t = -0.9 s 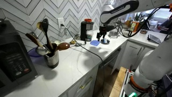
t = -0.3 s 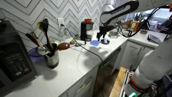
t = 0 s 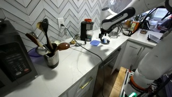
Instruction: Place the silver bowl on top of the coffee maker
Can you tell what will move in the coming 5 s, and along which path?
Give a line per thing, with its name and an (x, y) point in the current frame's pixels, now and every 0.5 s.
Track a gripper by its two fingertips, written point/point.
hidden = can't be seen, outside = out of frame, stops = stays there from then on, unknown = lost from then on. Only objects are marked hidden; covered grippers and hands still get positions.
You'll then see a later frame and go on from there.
silver bowl: (105, 41) (105, 41) (105, 41) (105, 41) (106, 41) (108, 35) (110, 28) (111, 22) (106, 17) (100, 11) (96, 9)
gripper: (105, 36)/(101, 40) (108, 38)/(105, 43) (107, 38)/(104, 43) (106, 40)/(103, 43) (104, 42)/(104, 43) (105, 38)/(105, 38) (109, 30)/(109, 31) (109, 24)/(109, 24) (108, 22)/(108, 22) (103, 8)/(103, 8) (93, 11)/(93, 11)

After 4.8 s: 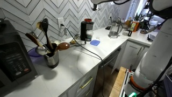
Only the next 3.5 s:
silver bowl: (97, 8) (94, 11) (91, 14) (91, 15) (90, 17) stops
gripper: (96, 9)/(96, 9) (92, 11)/(92, 11) (90, 14)/(90, 14) (90, 16)/(90, 16) (89, 17)/(89, 18) (88, 18)/(88, 18) (89, 17)/(88, 19) (88, 9)/(87, 14)

